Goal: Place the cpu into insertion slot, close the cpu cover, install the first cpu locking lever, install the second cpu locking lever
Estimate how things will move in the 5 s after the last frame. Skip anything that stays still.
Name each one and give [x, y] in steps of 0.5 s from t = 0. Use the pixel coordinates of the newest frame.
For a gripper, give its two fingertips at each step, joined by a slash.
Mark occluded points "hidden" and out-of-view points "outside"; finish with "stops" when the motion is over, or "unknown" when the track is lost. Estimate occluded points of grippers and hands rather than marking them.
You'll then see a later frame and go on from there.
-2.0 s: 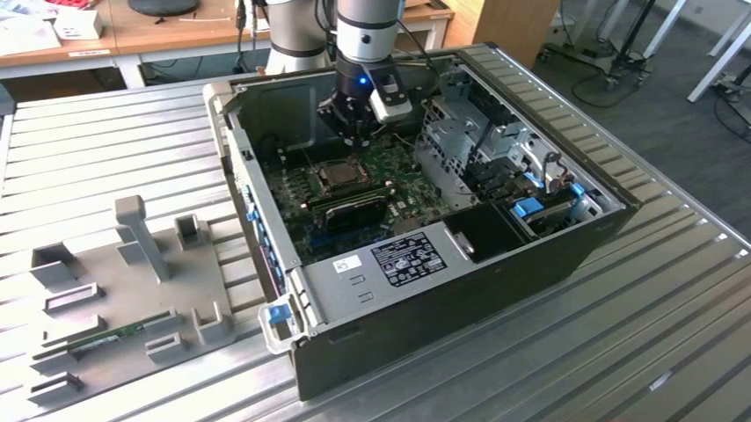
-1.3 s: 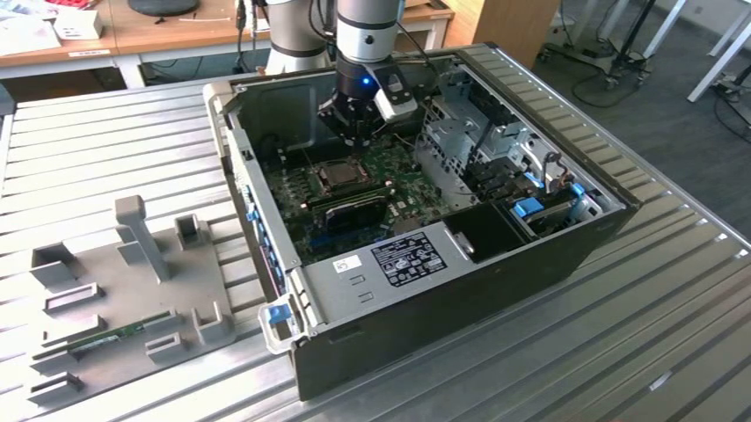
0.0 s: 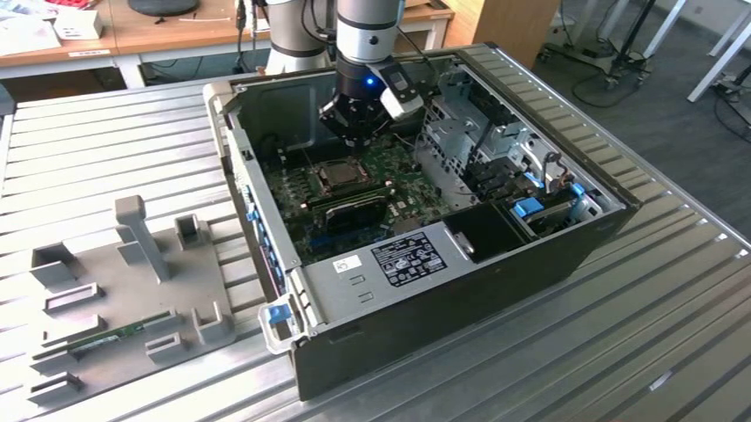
gripper: [358, 154]/[358, 154] [358, 154]/[358, 154] [358, 154]/[358, 154] [357, 154]/[357, 154] [357, 155]/[357, 155] [355, 156]/[354, 156] [355, 156]/[354, 156] [354, 157]/[353, 157] [350, 160]/[350, 160] [344, 162]/[344, 162] [338, 164]/[338, 164]

